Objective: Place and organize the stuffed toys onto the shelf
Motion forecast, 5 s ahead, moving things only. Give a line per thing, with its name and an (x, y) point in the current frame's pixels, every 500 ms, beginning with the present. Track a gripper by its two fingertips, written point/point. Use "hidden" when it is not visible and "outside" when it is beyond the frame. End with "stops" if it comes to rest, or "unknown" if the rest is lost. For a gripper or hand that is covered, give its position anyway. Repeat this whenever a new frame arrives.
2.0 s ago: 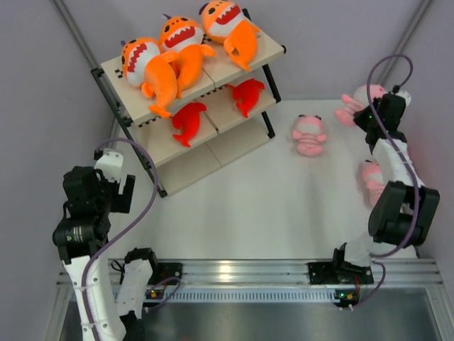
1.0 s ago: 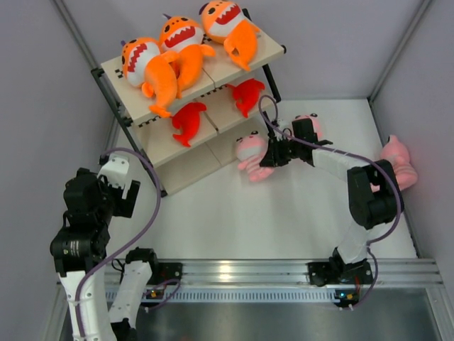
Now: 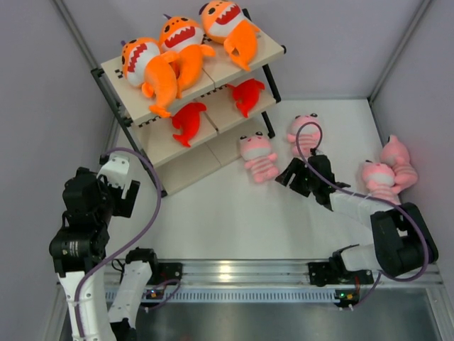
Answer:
pink striped plush toy: (258, 157) (257, 155) (248, 143) (235, 130) (233, 128) (231, 125) stops
pink striped plush toy: (306, 134) (306, 134) (306, 134) (306, 134) (305, 134) (304, 135) (308, 137) (306, 141) (256, 154) (214, 159) (210, 152)
robot's left gripper: (92, 187)/(125, 195) (92, 187)/(125, 195) (92, 187)/(125, 195) (91, 187)/(124, 195) (90, 187)/(124, 195) (100, 199)/(131, 208) (105, 207)/(134, 214) (106, 207)/(135, 215) stops
robot's right gripper: (277, 178)/(290, 185) (273, 170)/(277, 174) (265, 151)/(266, 151) (251, 139)/(251, 139) (247, 129)/(252, 134) (284, 121)/(298, 132) (307, 150)/(319, 162) (312, 155)/(313, 156) (268, 173)/(268, 173) (231, 171)/(231, 171) (219, 160)/(220, 160)

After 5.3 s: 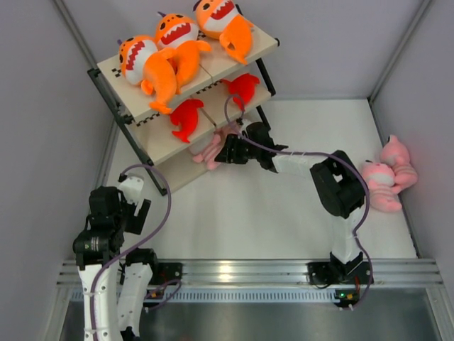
pink striped plush toy: (207, 148) (207, 144) (207, 141) stops
pink striped plush toy: (399, 163) (399, 163) (399, 163) (399, 163) (399, 163) (399, 163) (399, 161) (389, 140) (341, 119) (215, 181) (177, 199)
robot's left gripper: (107, 210)/(136, 218) (107, 210)/(136, 218) (107, 210)/(136, 218) (107, 210)/(135, 218) (107, 210)/(136, 218) (109, 209)/(138, 218) (108, 208)/(136, 218) (114, 204)/(142, 216) (126, 200)/(152, 216) (138, 202)/(161, 222) (144, 207)/(165, 227)
robot's right gripper: (215, 160)/(224, 161) (221, 160)/(227, 163) (218, 151)/(220, 153) (223, 146)/(229, 151) (308, 127)/(322, 137) (398, 170)/(407, 192) (401, 166)/(410, 184) (408, 167)/(409, 167) (364, 127)/(364, 127) (238, 176)/(239, 175) (195, 192)/(195, 192)

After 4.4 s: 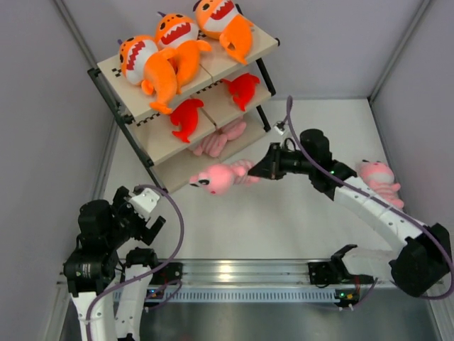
pink striped plush toy: (223, 177) (183, 196) (179, 198) (179, 197) (186, 198) (212, 202) (198, 192) (190, 186) (178, 175) (177, 174) (178, 166)
robot's left gripper: (137, 201)/(160, 220) (144, 206)/(166, 228) (153, 217)/(153, 217) (155, 214)/(155, 214) (137, 204)/(160, 222) (111, 202)/(140, 213) stops
robot's right gripper: (249, 172)/(250, 172) (197, 192)/(197, 192) (197, 197)/(203, 186) (204, 207)/(210, 184) (200, 191)/(200, 190) (229, 218)/(230, 218) (201, 204)/(202, 204) (189, 197)/(189, 197) (186, 191)/(186, 191) (182, 190)/(183, 190) (181, 176)/(183, 177)

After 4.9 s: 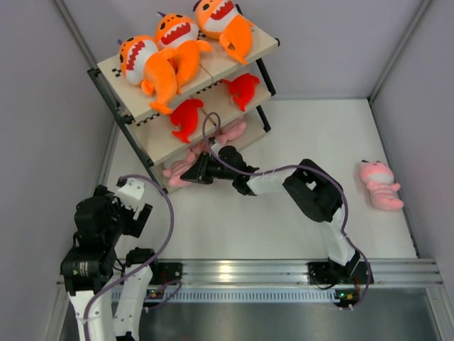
pink striped plush toy: (227, 121) (227, 121) (227, 121) (227, 121) (227, 121) (230, 120) (234, 118) (238, 117) stops
pink striped plush toy: (208, 138) (206, 139) (205, 139) (205, 139) (205, 139) (209, 136) (215, 132) (220, 129) stops
pink striped plush toy: (178, 166) (178, 163) (178, 161) (178, 159) (177, 160) (182, 155) (190, 150) (196, 144) stops
robot's right gripper: (181, 177)/(183, 178) (190, 175)/(196, 179) (196, 170)/(203, 175) (191, 158)/(198, 162) (192, 161)/(198, 166) (197, 160)/(197, 160) (212, 150)/(213, 150) (214, 144)/(219, 149) (236, 141)/(247, 148) (374, 163)/(382, 182) (383, 188)/(387, 207)

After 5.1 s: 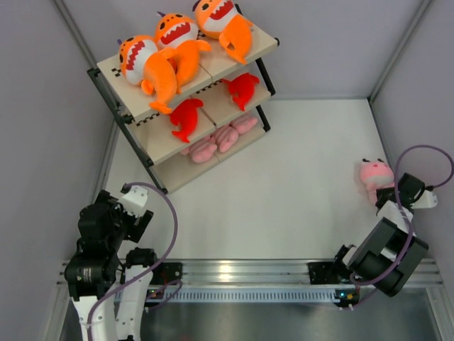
pink striped plush toy: (379, 183) (315, 173) (239, 181) (177, 171) (172, 168) (172, 166) (172, 164) (169, 162) (166, 161) stops
robot's left gripper: (109, 206)/(137, 218) (114, 215)/(140, 227) (104, 219)/(131, 224) (100, 219)/(129, 223) (101, 219)/(129, 222) (102, 217)/(130, 221) (103, 215)/(132, 220) (106, 213)/(134, 218) (121, 197)/(147, 211) (155, 194)/(158, 197) (176, 193)/(176, 193)
robot's right gripper: (383, 194)/(384, 199) (353, 164)/(353, 165) (254, 188)/(254, 188) (189, 174)/(189, 174) (183, 172)/(184, 173) (189, 173)/(190, 174) (186, 170)/(186, 170) (175, 163)/(180, 170) (181, 169)/(187, 177) (218, 166)/(224, 170) (289, 164)/(296, 170)

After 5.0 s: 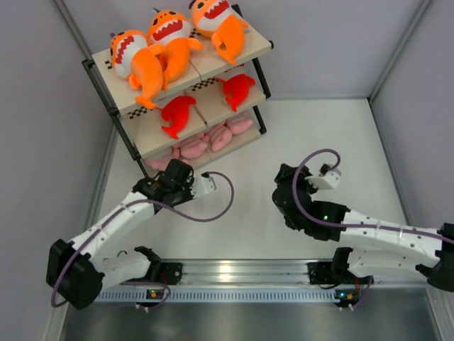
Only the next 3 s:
robot's left gripper: (177, 194)/(177, 194) (178, 175)/(178, 175) (163, 170)/(163, 170) (168, 178)/(170, 181) (136, 196)/(154, 207) (105, 215)/(132, 220) (99, 221)/(127, 221)
robot's right gripper: (285, 164)/(292, 169) (312, 171)/(319, 176) (314, 172)/(321, 178) (312, 174)/(327, 181) (313, 172)/(336, 176) (332, 182)/(357, 193) (332, 186)/(357, 197)

